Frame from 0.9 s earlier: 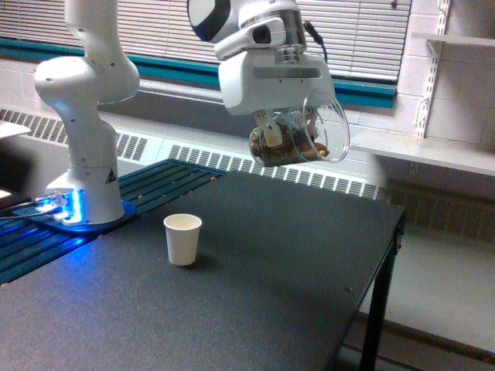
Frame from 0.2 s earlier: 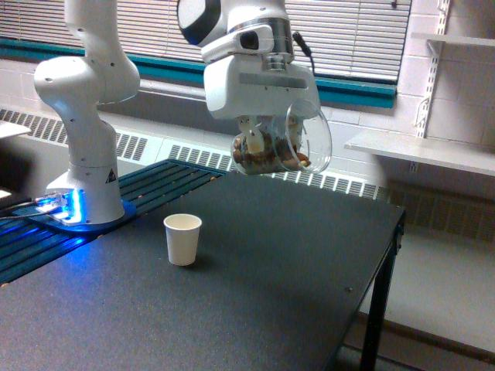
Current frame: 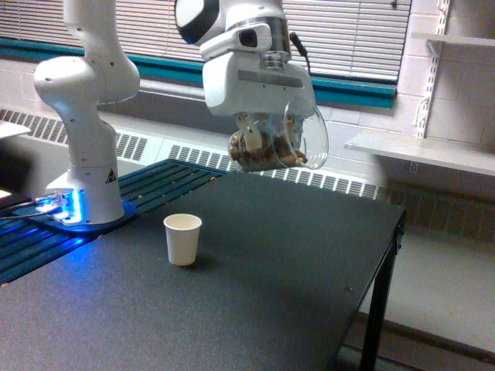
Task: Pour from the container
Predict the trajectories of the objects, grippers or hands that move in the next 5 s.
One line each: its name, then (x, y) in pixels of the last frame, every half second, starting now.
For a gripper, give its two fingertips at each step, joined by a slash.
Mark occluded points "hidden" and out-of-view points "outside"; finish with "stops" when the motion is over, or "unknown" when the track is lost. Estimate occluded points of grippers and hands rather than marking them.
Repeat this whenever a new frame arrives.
clear jar of nuts: (278, 140) (266, 130) (248, 127) (241, 130) (230, 130) (215, 133) (197, 130) (188, 120) (185, 119) (181, 123) (173, 128)
gripper: (264, 152)/(267, 152) (256, 141)/(259, 142) (239, 138)/(242, 138) (235, 139)/(237, 139) (226, 139)/(228, 139) (215, 141)/(217, 142) (193, 142)/(196, 142) (186, 127)/(188, 127) (183, 127)/(186, 127) (178, 130)/(181, 130) (171, 135)/(173, 135)

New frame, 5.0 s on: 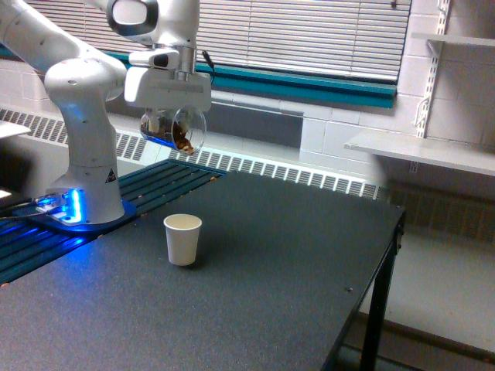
clear jar of nuts: (173, 128) (166, 131) (163, 134) (162, 136) (161, 137) (160, 138) (158, 139) (156, 140) stops
gripper: (171, 135)/(173, 135) (164, 136)/(167, 136) (161, 139)/(164, 139) (159, 142)/(162, 142) (159, 143)/(162, 144) (157, 144)/(160, 144) (155, 144)/(158, 144) stops

